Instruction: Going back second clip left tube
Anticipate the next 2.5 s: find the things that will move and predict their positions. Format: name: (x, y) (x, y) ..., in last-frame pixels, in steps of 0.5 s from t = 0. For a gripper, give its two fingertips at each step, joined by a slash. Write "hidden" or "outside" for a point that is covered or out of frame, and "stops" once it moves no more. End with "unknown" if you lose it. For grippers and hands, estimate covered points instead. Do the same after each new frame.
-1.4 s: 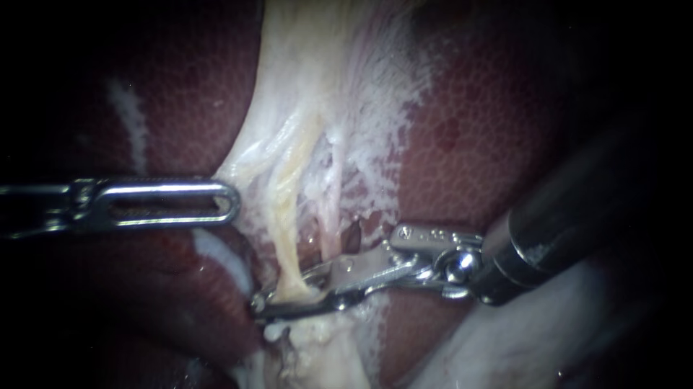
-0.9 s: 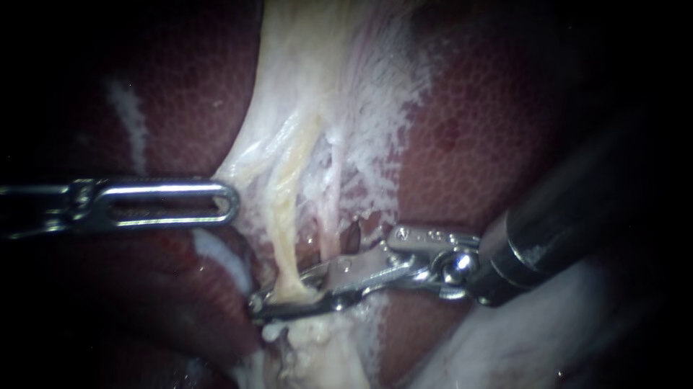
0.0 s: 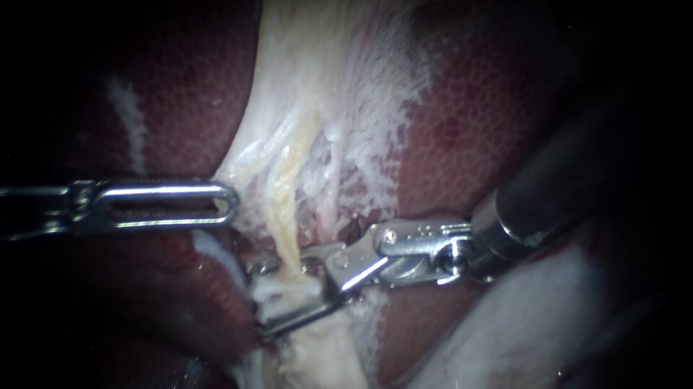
white surgical clip: (286, 287) (290, 289) (290, 290) (290, 291) (297, 290) (307, 290)
pale gallbladder with tubes: (303, 133) (304, 133) (304, 133) (304, 133) (309, 134) (318, 135)
left gripper: (237, 200)/(236, 210) (237, 201)/(236, 210) (237, 202)/(236, 212) (237, 202)/(236, 212) (248, 205)/(247, 214) (277, 209)/(276, 219)
right gripper: (248, 265)/(261, 332) (288, 252)/(293, 322) (349, 246)/(359, 318) (401, 212)/(412, 288) (410, 203)/(421, 281) (415, 202)/(426, 280)

